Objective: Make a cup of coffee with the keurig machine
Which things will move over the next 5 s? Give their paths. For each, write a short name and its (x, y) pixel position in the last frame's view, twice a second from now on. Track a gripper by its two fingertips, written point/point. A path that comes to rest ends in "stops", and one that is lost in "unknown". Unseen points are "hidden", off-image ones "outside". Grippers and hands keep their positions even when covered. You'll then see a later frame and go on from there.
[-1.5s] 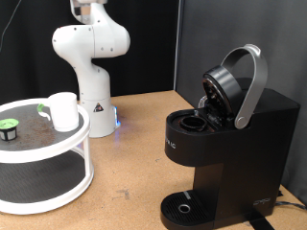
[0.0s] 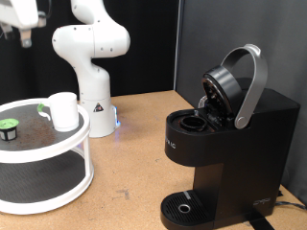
white robot gripper: (27, 46)/(10, 38) (24, 55)/(13, 50) (22, 64)/(16, 63) (17, 81)/(13, 81) (12, 100)/(8, 100) (13, 111)/(2, 108) (16, 119)/(0, 113) (16, 125)/(0, 119) (14, 129)/(0, 123) (16, 130)/(0, 123) (12, 129)/(0, 126)

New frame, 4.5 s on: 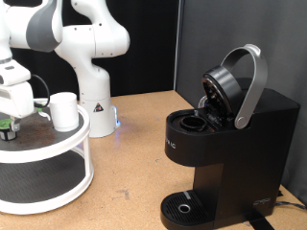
coffee pod with green top: (8, 129) (7, 130) (6, 118) (9, 102) (28, 93) (55, 78) (79, 65) (106, 47) (123, 50) (150, 55) (175, 61)
white robot gripper: (16, 130)/(0, 123) (12, 129)/(0, 126) (10, 117)/(1, 114) (10, 100)/(3, 97) (27, 90)/(17, 89) (52, 75)/(42, 77) (74, 62)/(64, 66) (100, 48)/(91, 50) (116, 50)/(108, 51) (146, 55)/(135, 54) (173, 61)/(160, 59)

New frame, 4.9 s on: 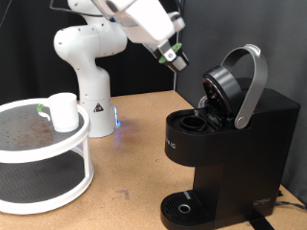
coffee pod with green top: (175, 58) (176, 74) (180, 93) (186, 109) (189, 114) (190, 117) (191, 118) (191, 118) (191, 117) (192, 120) (193, 123)
white robot gripper: (173, 58)/(160, 56) (175, 75)/(162, 72) (179, 94)/(166, 89) (186, 110)/(172, 104) (191, 116)/(176, 109) (195, 119)/(178, 111) (199, 116)/(178, 105) (200, 104)/(175, 93) (195, 103)/(171, 91) (200, 107)/(176, 95) (205, 110)/(181, 99)

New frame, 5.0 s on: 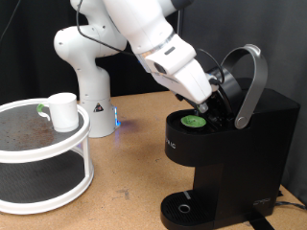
white robot gripper: (205, 110)/(181, 99) (202, 93)/(187, 86) (210, 64)/(194, 61) (226, 29)/(204, 30) (245, 15)/(221, 19) (280, 11)/(251, 14) (305, 21)/(275, 21) (305, 38)/(281, 35) (293, 49)/(280, 47) (274, 52)/(267, 51) (257, 46)/(252, 46)

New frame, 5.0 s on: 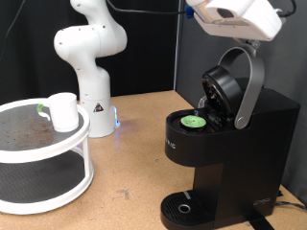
black Keurig lid with silver handle: (232, 86) (219, 90) (208, 103) (205, 111) (205, 114) stops
white robot gripper: (257, 46)/(252, 46) (238, 59)/(233, 58) (207, 85)/(202, 83) (189, 102)/(184, 100) (188, 101)/(183, 99) (192, 90)/(187, 88) (183, 81)/(178, 79) (165, 73)/(160, 71) (153, 77)/(149, 75) (128, 69)/(125, 67) (110, 62)/(108, 59)

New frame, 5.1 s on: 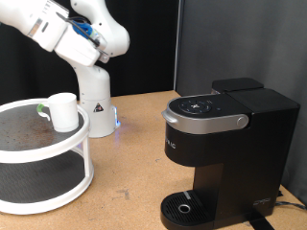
white mug: (61, 112) (61, 112) (61, 112) (61, 112) (61, 112) (61, 112) (61, 112) (61, 112) (62, 111) (63, 106) (66, 97)
white robot gripper: (107, 61)/(106, 58) (83, 52)/(83, 49) (62, 45)/(63, 43) (36, 45)/(37, 42) (22, 69)/(24, 64) (24, 94)/(28, 82) (33, 112)/(38, 93) (42, 114)/(46, 97) (47, 112)/(49, 103) (49, 105)/(50, 102) (50, 95)/(51, 92)

